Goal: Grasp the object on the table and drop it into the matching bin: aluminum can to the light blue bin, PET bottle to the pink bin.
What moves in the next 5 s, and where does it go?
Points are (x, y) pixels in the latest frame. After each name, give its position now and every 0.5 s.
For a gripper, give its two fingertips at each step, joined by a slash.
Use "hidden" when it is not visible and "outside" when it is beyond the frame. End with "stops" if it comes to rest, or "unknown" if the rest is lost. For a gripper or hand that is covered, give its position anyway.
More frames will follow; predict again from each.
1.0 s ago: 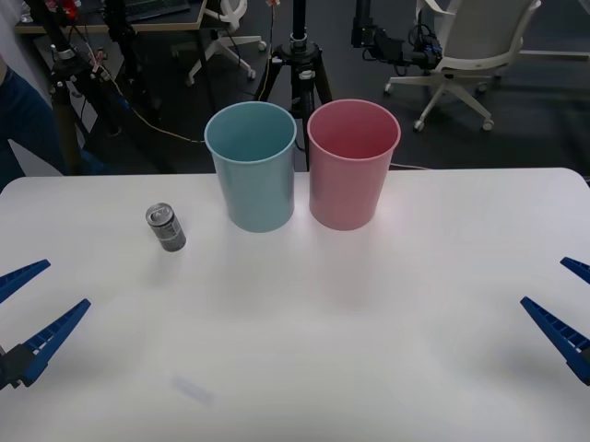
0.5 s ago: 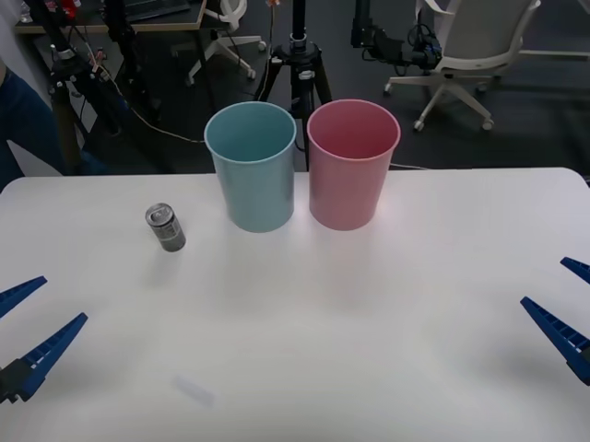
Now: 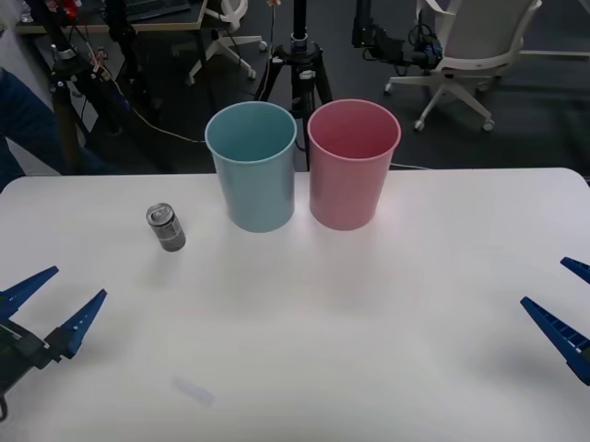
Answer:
silver aluminum can: (166, 227) (166, 227) (166, 227) (166, 227) (166, 227) (164, 227) (157, 226) (146, 221) (136, 210) (134, 177) (159, 124)
robot's left gripper: (101, 293)/(56, 271) (135, 278)/(94, 257) (164, 250)/(121, 236) (181, 234)/(138, 225) (192, 222)/(148, 217) (180, 218)/(162, 216) (167, 214)/(165, 214) (151, 212)/(148, 211) (141, 201)/(138, 200) (148, 166)/(145, 164) (175, 105)/(173, 104)

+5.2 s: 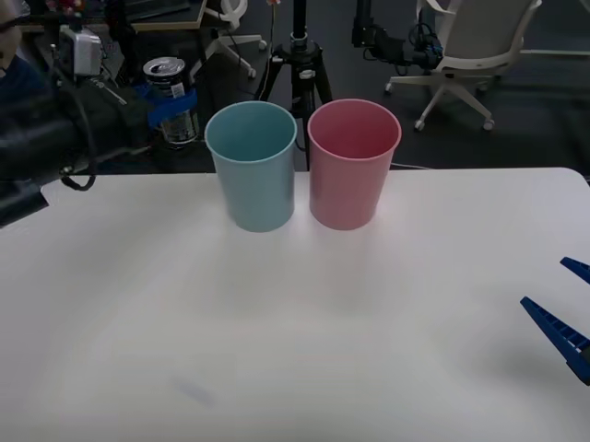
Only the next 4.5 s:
silver aluminum can: (172, 101) (200, 123) (228, 145) (251, 163) hidden hidden hidden hidden hidden hidden
robot's left gripper: (192, 86)/(190, 85) (232, 65)/(229, 64) (253, 66)/(244, 63) (270, 69)/(225, 53) (266, 68)/(221, 52) (225, 87)/(184, 65) (192, 133)/(150, 99) (164, 211)/(118, 179) (129, 269)/(84, 237) (108, 318)/(62, 289)

